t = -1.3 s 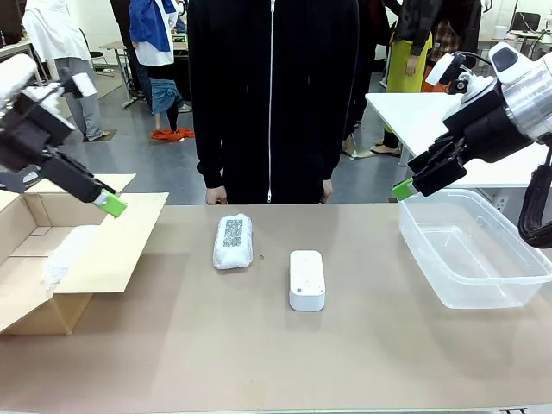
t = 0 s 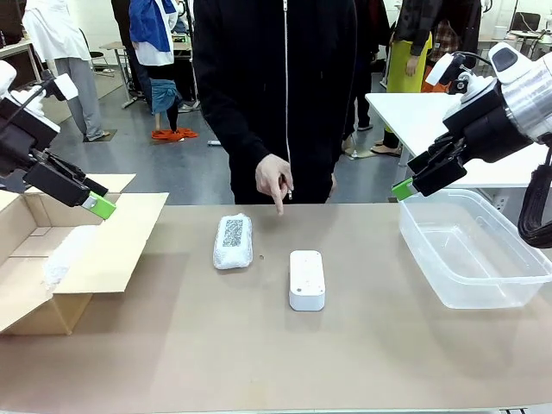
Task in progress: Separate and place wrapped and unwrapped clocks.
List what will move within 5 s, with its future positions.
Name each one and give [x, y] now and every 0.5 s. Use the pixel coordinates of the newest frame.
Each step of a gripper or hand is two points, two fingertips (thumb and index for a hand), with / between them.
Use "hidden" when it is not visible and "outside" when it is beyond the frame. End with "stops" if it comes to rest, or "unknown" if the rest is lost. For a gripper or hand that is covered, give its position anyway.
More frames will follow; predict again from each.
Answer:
hand on the left: [292, 189]/[281, 214] [292, 186]/[283, 211] [293, 183]/[286, 208] [294, 179]/[288, 204] [292, 180]/[287, 205] [289, 182]/[283, 206] stops
robot's right gripper: [413, 169]/[398, 193] [413, 169]/[398, 193] [413, 169]/[398, 193] [407, 173]/[389, 194] [351, 231]/[310, 242] [345, 259]/[302, 266] [343, 265]/[300, 273] [340, 268]/[297, 275] [335, 268]/[294, 274] [334, 263]/[294, 266] [332, 268]/[292, 270]

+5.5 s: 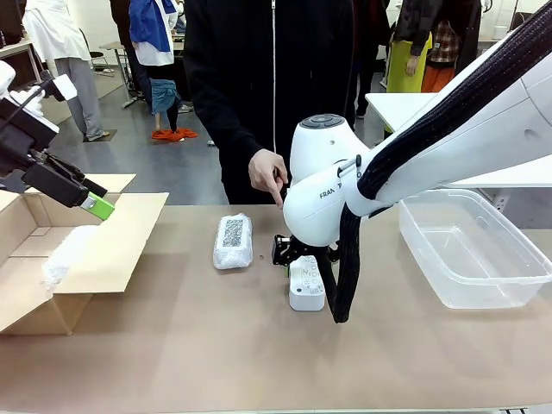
white rectangular clock: [307, 280] [307, 280] [308, 273] [308, 266] [308, 241] [305, 198] [305, 199] [305, 199] [310, 194] [335, 169] [451, 160]
hand on the left: [286, 183]/[282, 208] [287, 183]/[283, 208] [284, 168]/[279, 185] [282, 153]/[275, 162] [266, 124]/[256, 132] [225, 195]/[218, 197] [227, 204]/[219, 204] stops
robot's right gripper: [328, 271]/[289, 274] [327, 278]/[288, 280] [323, 282]/[290, 284] [322, 282]/[290, 284] [326, 246]/[291, 248] [324, 196]/[283, 199] [323, 198]/[283, 201] [323, 198]/[283, 201] [323, 198]/[283, 201] [357, 169]/[317, 167] [464, 164]/[425, 159]

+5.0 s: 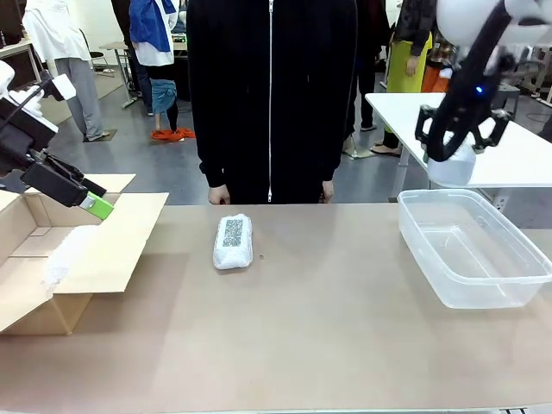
white rectangular clock: [451, 160] [467, 205] [468, 215] [469, 224] [466, 234] [462, 243] [459, 251] stops
robot's right gripper: [464, 164]/[425, 159] [482, 211]/[444, 205] [481, 212]/[444, 206] [480, 226]/[445, 222] [479, 241]/[446, 239] [477, 248]/[442, 246] [481, 246]/[442, 245] [493, 216]/[451, 216] [508, 190]/[464, 194] stops

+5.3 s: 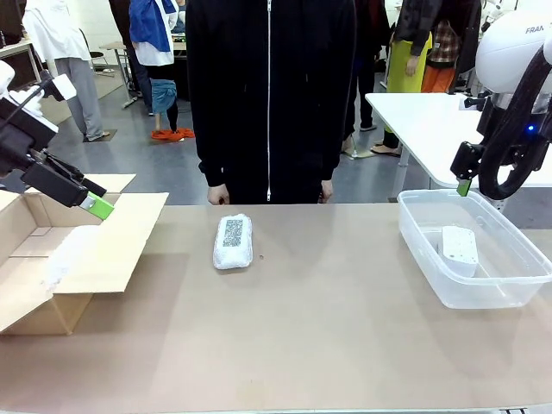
hand on the left: [228, 204]/[221, 204] [228, 204]/[221, 204] [229, 204]/[221, 204] [229, 204]/[221, 204] [229, 204]/[221, 204] [229, 204]/[221, 204] [232, 199]/[223, 203] [251, 179]/[232, 197] [259, 169]/[237, 190] [261, 165]/[239, 185] [260, 161]/[239, 182]
hand on the right: [320, 202]/[325, 204] [320, 202]/[326, 204] [321, 202]/[326, 204] [321, 202]/[326, 204] [321, 202]/[326, 204] [321, 202]/[326, 204] [322, 202]/[327, 204] [327, 201]/[331, 203] [331, 199]/[334, 200] stops
robot's right gripper: [508, 190]/[464, 193] [508, 190]/[464, 193] [470, 190]/[430, 191] [395, 199]/[367, 207] [406, 201]/[391, 213] [407, 196]/[394, 210] stops

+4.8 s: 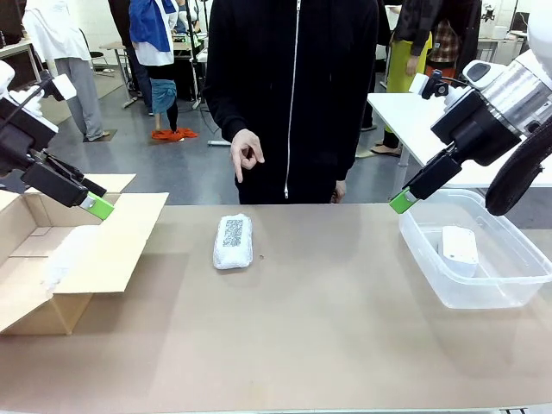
hand on the right: [333, 201]/[337, 202] [328, 201]/[333, 203] [324, 202]/[329, 204] [321, 202]/[327, 204] stops
robot's left gripper: [108, 214]/[103, 197] [108, 214]/[103, 197] [181, 192]/[155, 184] [211, 192]/[170, 191] [217, 196]/[176, 196] [230, 210]/[192, 210] [239, 222]/[202, 224] [242, 232]/[206, 235] [247, 233]/[212, 236] [250, 236]/[214, 239] [251, 242]/[216, 244]

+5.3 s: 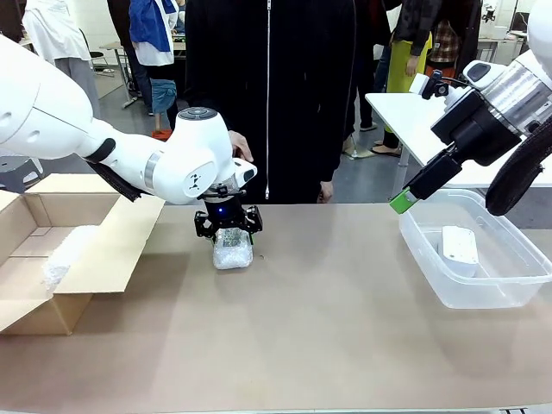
bubble-wrapped clock: [233, 241] [233, 241] [230, 221] [219, 195] [206, 182] [208, 183] [209, 185] [194, 186] [111, 197] [12, 218] [14, 221]
hand on the left: [252, 161]/[237, 182] [252, 161]/[237, 182] [243, 136]/[232, 147] [230, 168]/[222, 173] [225, 203]/[218, 204] stops
robot's left gripper: [251, 242]/[218, 245] [243, 244]/[226, 245] [248, 232]/[219, 234] [241, 193]/[206, 193] [232, 181]/[194, 179] [233, 184]/[195, 182] [234, 183]/[196, 181] [234, 183]/[196, 181] [139, 196]/[95, 198] [20, 216]/outside [26, 222]/outside

